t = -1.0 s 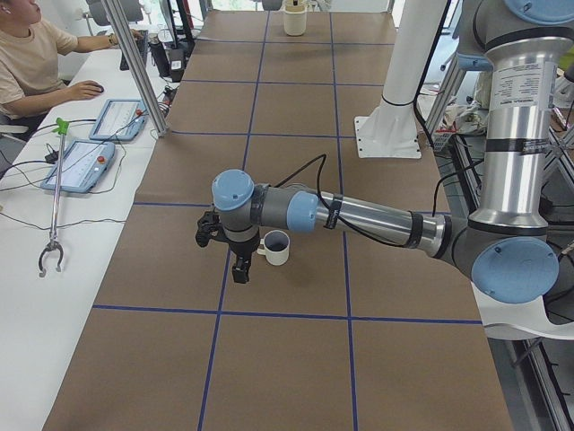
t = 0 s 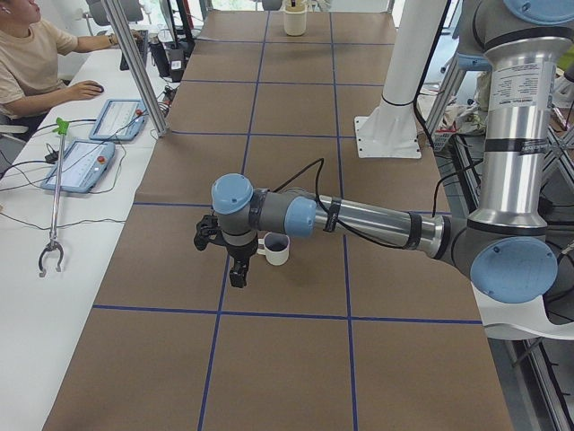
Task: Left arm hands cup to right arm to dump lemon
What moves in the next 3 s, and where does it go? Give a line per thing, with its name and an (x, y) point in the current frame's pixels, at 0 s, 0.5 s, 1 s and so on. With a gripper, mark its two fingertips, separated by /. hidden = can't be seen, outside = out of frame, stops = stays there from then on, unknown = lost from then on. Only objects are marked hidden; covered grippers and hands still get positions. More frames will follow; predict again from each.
robot's left gripper: (243, 284)/(252, 255) (239, 288)/(248, 259) (239, 292)/(246, 263) (242, 291)/(248, 262) (240, 289)/(247, 260) (238, 287)/(245, 258) (243, 296)/(249, 266)

